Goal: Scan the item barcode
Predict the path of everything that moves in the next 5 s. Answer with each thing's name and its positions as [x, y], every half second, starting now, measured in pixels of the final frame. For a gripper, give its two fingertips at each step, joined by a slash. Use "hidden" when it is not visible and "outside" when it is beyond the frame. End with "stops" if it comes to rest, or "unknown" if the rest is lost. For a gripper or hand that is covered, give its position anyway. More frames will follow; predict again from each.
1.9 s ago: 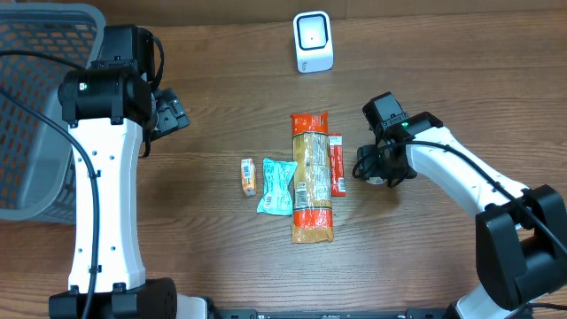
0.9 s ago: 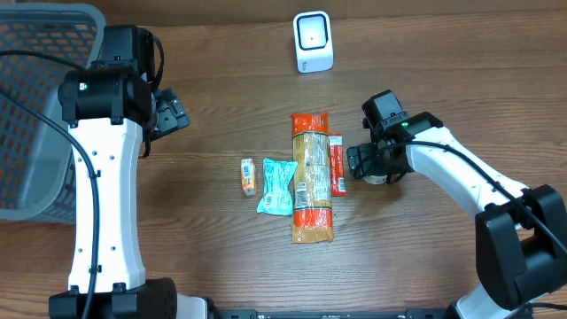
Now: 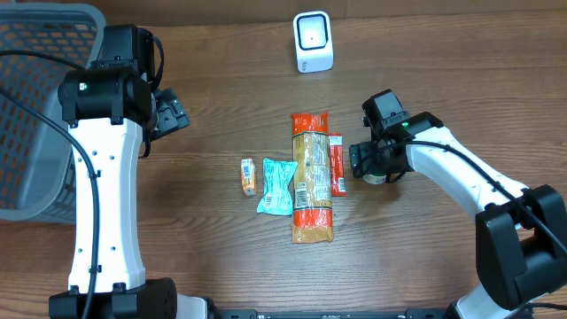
small jar with green lid: [376, 167] [376, 167] [376, 167] [375, 161] [373, 135] [373, 135] [367, 83] [345, 43] [313, 12] stops
robot's right gripper: [356, 168]/[392, 162] [357, 171]/[390, 166] [359, 170]/[388, 166] [362, 167]/[389, 164] [357, 135]/[386, 131] [358, 137]/[386, 133] [353, 87]/[384, 83] [321, 54]/[348, 50] [301, 7]/[327, 3] outside outside

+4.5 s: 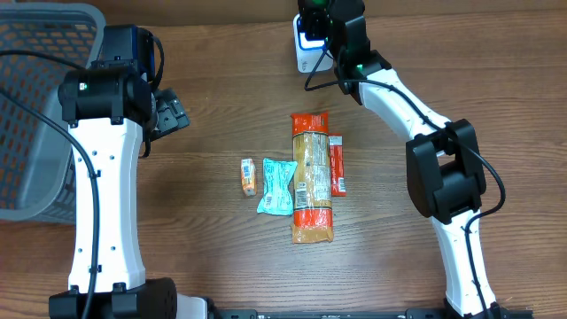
small jar with green lid: [313, 8] [312, 10] [312, 11] [345, 31] [427, 77] [468, 125] [474, 159] [472, 167] stops
robot's right gripper: outside outside [302, 6]/[326, 5] [304, 7]/[329, 6] [415, 32]/[449, 36] [460, 133]/[489, 143] [454, 150]/[492, 165] [453, 151]/[495, 168] [433, 95]/[473, 109] [379, 133]/[394, 135] [348, 165]/[348, 165]

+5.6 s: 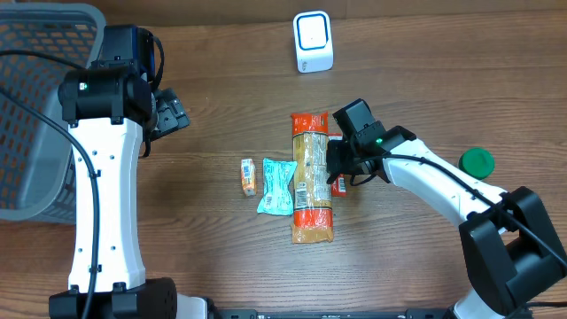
thin red stick packet: [337, 165] [337, 165] [337, 165] [337, 165] [355, 161] [375, 160] stops
robot's right gripper: [335, 162]/[335, 162] [336, 167]/[336, 167] [338, 173]/[338, 173] [338, 176]/[338, 176] [356, 171]/[356, 171] [396, 162]/[396, 162] [388, 130]/[388, 130] [390, 130]/[390, 130] [379, 137]/[379, 137] stops

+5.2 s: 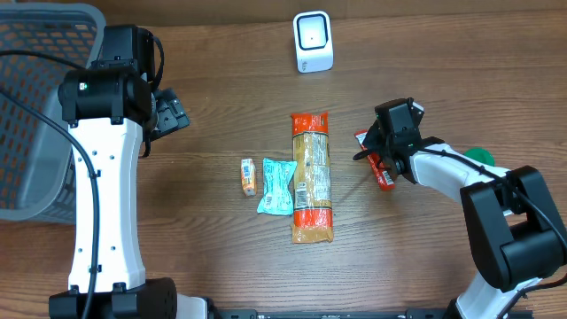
thin red stick packet: [375, 160] [371, 167] [372, 176] [381, 181] stops
robot's right gripper: [379, 136]/[379, 136] [367, 148]/[367, 148] [360, 175]/[361, 175] [370, 190]/[371, 190] [372, 180]/[381, 181] [389, 184]/[394, 184] [390, 182]/[407, 182] [390, 186]/[410, 186] [384, 188]/[403, 186] [389, 196]/[399, 195] [389, 194]/[396, 194]

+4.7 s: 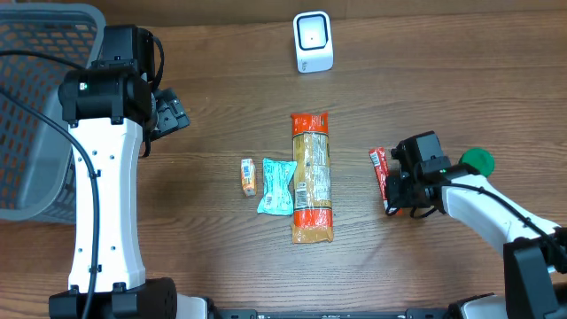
thin red stick packet: [385, 182] [384, 182] [384, 183] [384, 183] [385, 182] [386, 180] [388, 179] [387, 180] [378, 176] [367, 169] [373, 166]
robot's right gripper: [388, 194]/[397, 193] [386, 196]/[400, 195] [384, 197]/[400, 195] [383, 199]/[400, 197] [384, 200]/[399, 199] [389, 198]/[399, 198] [393, 198]/[396, 198] [397, 205]/[397, 205] [384, 194]/[384, 194] [377, 192]/[377, 192] [373, 192]/[373, 192]

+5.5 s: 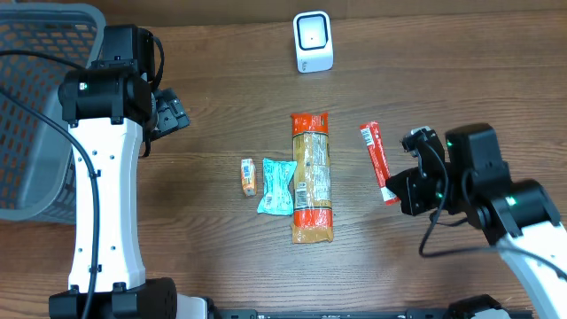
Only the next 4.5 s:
thin red stick packet: [379, 163] [361, 79] [345, 15] [340, 26] [331, 29] [328, 33] [327, 43] [325, 46] [322, 45] hidden
robot's right gripper: [388, 184]/[388, 184] [387, 93]/[387, 93] [353, 46]/[353, 46] [356, 54]/[356, 54] [346, 46]/[346, 46] [343, 49]/[343, 49] [342, 66]/[342, 66] [339, 67]/[339, 67] [339, 65]/[339, 65] [363, 46]/[363, 46]

